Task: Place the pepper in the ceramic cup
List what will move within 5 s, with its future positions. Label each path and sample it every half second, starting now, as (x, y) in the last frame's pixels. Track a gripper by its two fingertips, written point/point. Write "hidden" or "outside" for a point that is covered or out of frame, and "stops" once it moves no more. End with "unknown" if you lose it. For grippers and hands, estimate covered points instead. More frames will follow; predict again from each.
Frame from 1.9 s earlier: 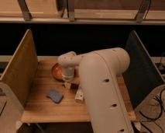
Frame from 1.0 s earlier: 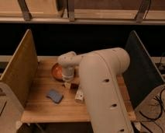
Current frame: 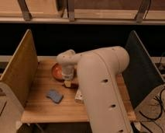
robot's right gripper: (68, 88)/(68, 87) (68, 81)/(68, 79) (69, 82)/(69, 78) (68, 86)/(70, 74) (68, 88)/(70, 74) (68, 89)/(70, 76) (68, 90)/(71, 77) (68, 91)/(72, 79) (68, 94)/(71, 82) (68, 92)/(71, 85) (69, 89)/(70, 88)

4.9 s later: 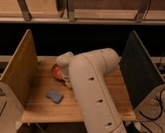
dark red pepper: (71, 85) (71, 79) (70, 73) (69, 66) (67, 59) (73, 56) (77, 53) (81, 55) (80, 59) stops
robot's right gripper: (69, 89)/(70, 87) (68, 87)/(69, 86) (69, 78)/(69, 77) (68, 65)/(68, 64) (67, 60)/(67, 59) (73, 54)/(73, 53) (75, 54)/(76, 53) (79, 55)/(80, 54) (79, 59)/(79, 58) (78, 60)/(79, 59) (77, 62)/(79, 58)

